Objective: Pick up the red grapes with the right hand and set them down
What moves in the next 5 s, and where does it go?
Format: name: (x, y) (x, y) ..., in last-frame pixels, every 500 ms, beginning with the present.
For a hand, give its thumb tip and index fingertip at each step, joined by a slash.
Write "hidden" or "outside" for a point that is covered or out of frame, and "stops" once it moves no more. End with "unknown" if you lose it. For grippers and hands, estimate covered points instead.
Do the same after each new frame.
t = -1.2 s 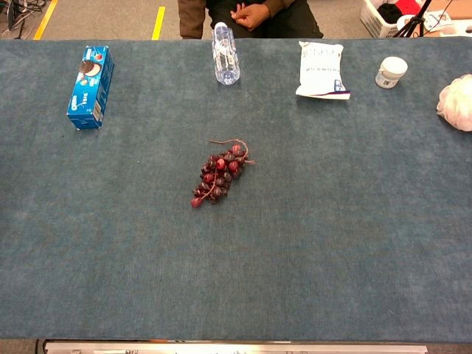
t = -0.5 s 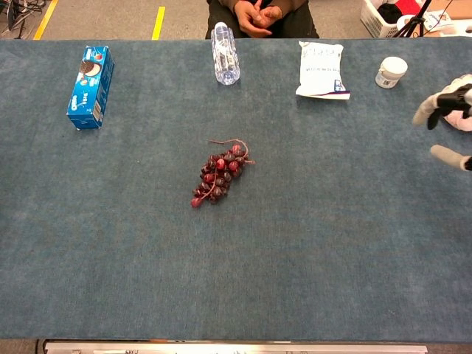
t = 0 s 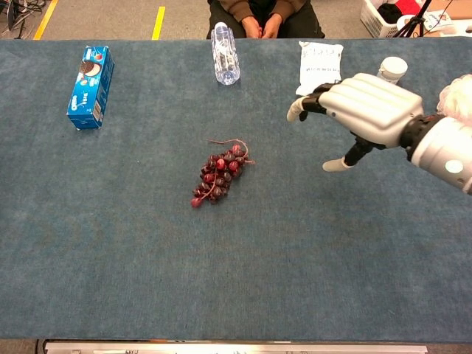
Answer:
bunch of red grapes: (220, 174) (220, 174) (220, 174) (219, 171) (219, 146) (222, 137) (207, 166) (189, 191) (184, 196) (185, 188) (187, 182)
white five-fingered robot hand: (324, 167)/(290, 119) (269, 167)/(239, 128) (245, 171)/(222, 144) (239, 167)/(228, 152) (234, 145)/(225, 132) (232, 136)/(221, 123) (234, 145)/(202, 106) (235, 164)/(189, 111) (220, 189)/(177, 147) (206, 190)/(184, 171) (216, 160)/(211, 154)

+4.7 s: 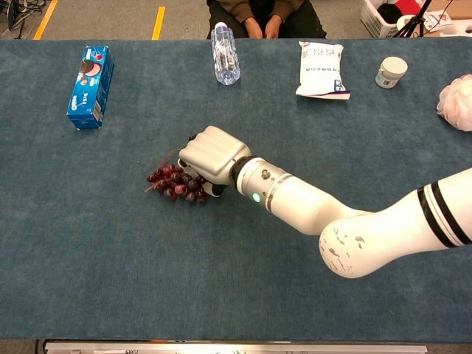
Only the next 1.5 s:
white five-fingered robot hand: (204, 186)/(192, 176) (222, 147)/(221, 144) (324, 102)/(314, 83) outside

